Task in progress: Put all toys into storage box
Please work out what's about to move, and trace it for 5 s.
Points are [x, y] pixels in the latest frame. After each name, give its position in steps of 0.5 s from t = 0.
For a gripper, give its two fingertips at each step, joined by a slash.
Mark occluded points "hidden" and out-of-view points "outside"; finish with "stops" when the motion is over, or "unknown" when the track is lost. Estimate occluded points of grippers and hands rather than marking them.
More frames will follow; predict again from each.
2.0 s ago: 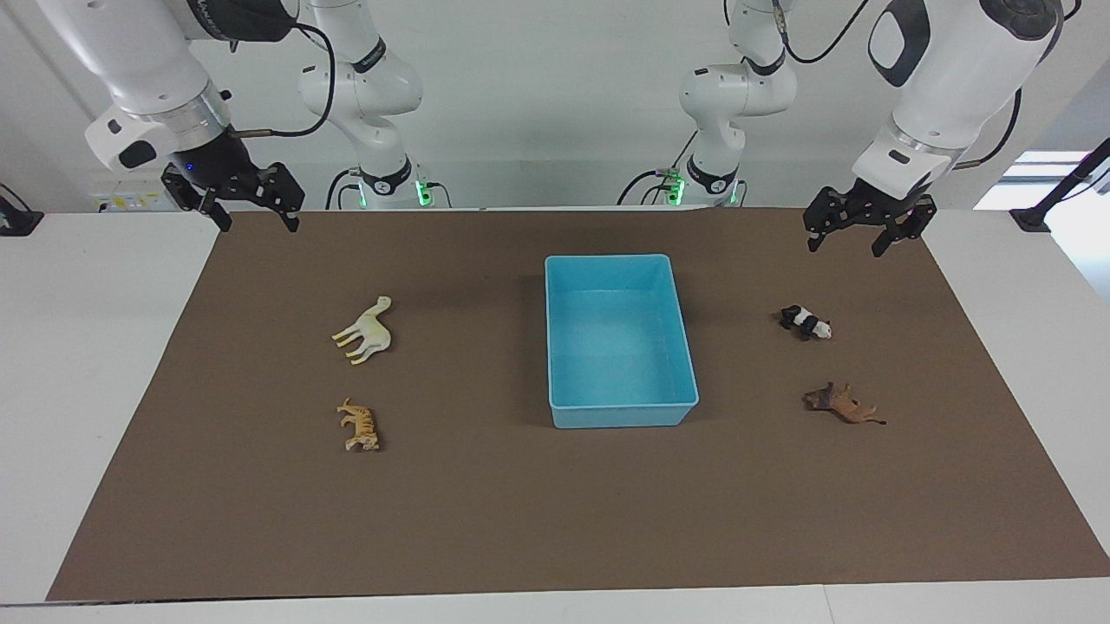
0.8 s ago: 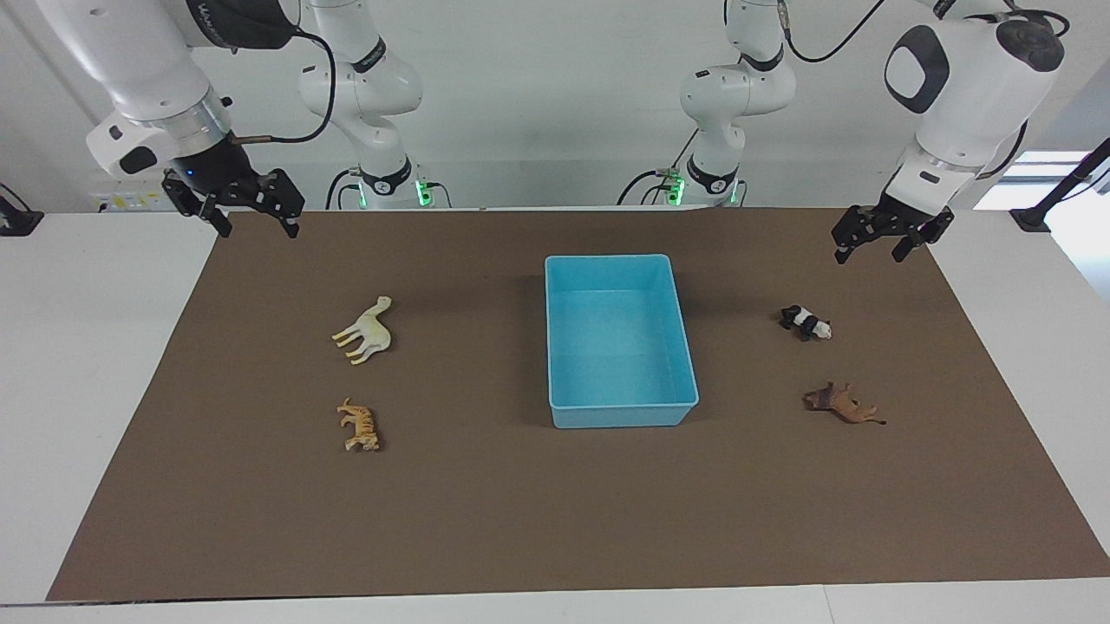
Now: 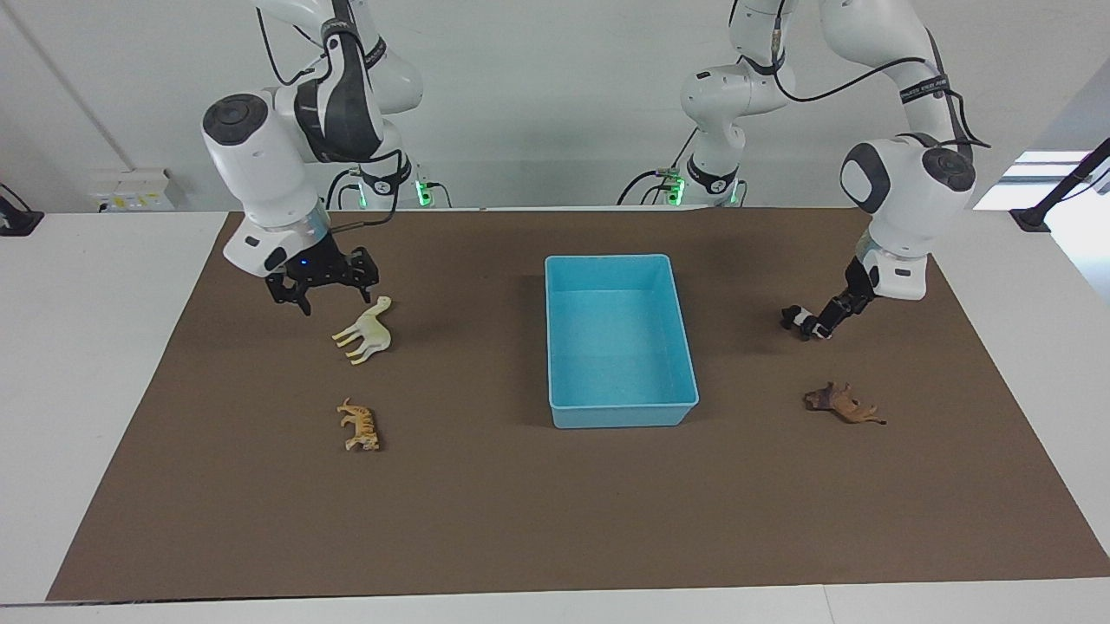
black and white toy panda: [805, 322] [805, 322] [805, 322] [815, 319] [760, 330] [703, 341] [647, 352] [636, 355] stops
cream toy llama: [368, 331] [368, 331] [368, 331] [368, 331] [368, 331] [368, 331] [368, 331] [362, 317] [422, 294] [560, 279] [575, 331]
robot's left gripper: [826, 344]/[850, 320] [811, 344]/[833, 318] [803, 341]/[817, 325] [813, 339]/[826, 323] [685, 328]/[702, 313] [637, 335]/[665, 316] [701, 349]/[726, 322] [841, 387]/[855, 350] [869, 423]/[888, 388] [856, 428]/[874, 396] [852, 423]/[863, 402]
robot's right gripper: [333, 320]/[384, 305] [349, 333]/[392, 311] [348, 329]/[390, 308] [349, 333]/[391, 312] [352, 336]/[393, 316] [354, 339]/[394, 319] [361, 341]/[392, 326] [361, 334]/[381, 325] [412, 292]/[436, 288] [564, 278]/[587, 275] [553, 292]/[594, 288]

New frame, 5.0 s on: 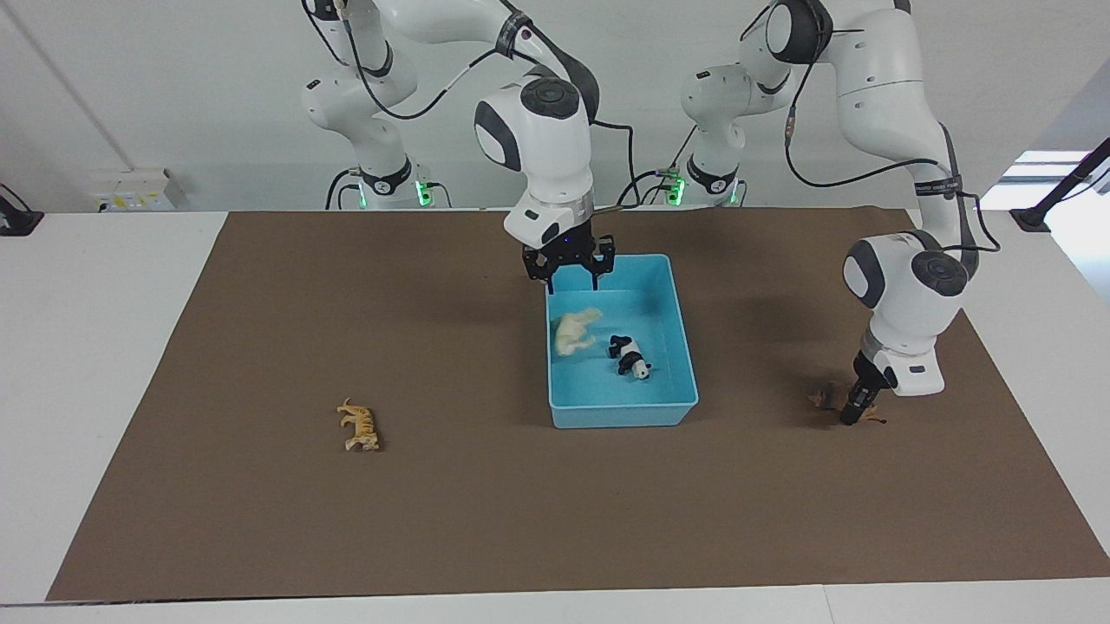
cream toy llama: [574, 331] [602, 343] stops
brown toy lion: [843, 404] [838, 403] [719, 372] [641, 362] [623, 382] [614, 392] stops
orange toy tiger: [359, 426] [359, 426] [359, 426] [359, 426] [359, 426] [359, 426] [360, 426] [364, 422] [427, 384] [549, 340] [588, 356]
robot's left gripper: [851, 423]/[863, 402] [840, 423]/[853, 404] [755, 394]/[767, 374] [642, 376]/[661, 357] [685, 329]/[717, 303] [760, 243]/[807, 233] [795, 237]/[844, 231] [803, 242]/[859, 240] stops
robot's right gripper: [554, 292]/[593, 289] [490, 313]/[543, 305] [355, 372]/[410, 349] [346, 406]/[397, 381] [313, 439]/[362, 412] [340, 438]/[388, 411] [344, 436]/[388, 412] [358, 430]/[375, 421] [413, 385]/[432, 379] [550, 335]/[569, 333] [589, 338]/[619, 336]

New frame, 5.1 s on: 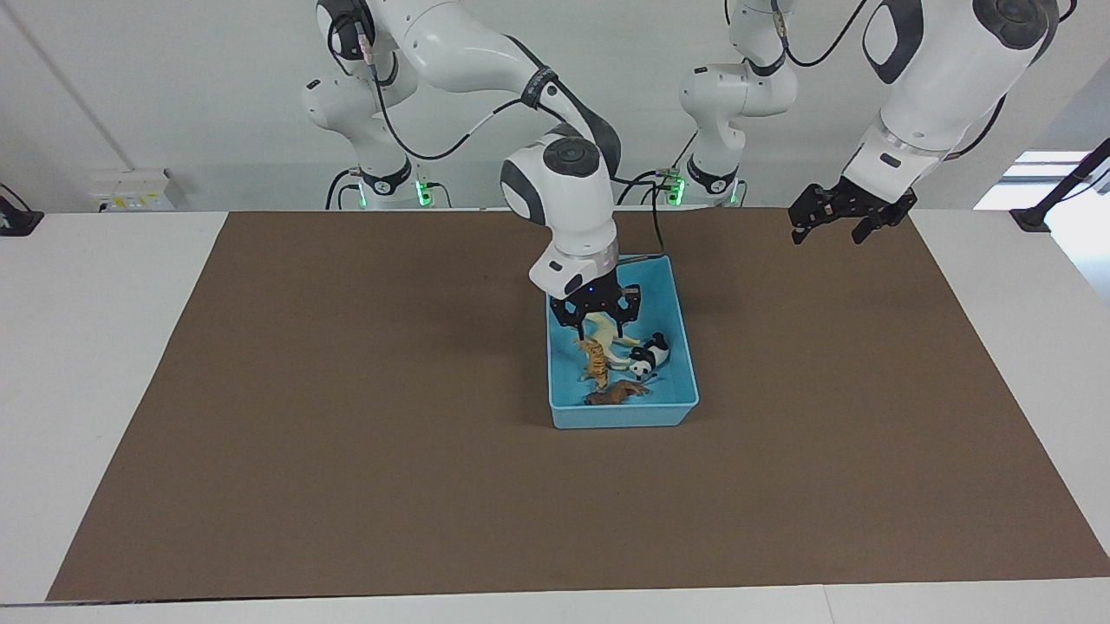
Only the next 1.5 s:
robot's right gripper: [578, 337]/[617, 335] [469, 328]/[526, 325] [277, 302]/[339, 305] [257, 279]/[315, 284]

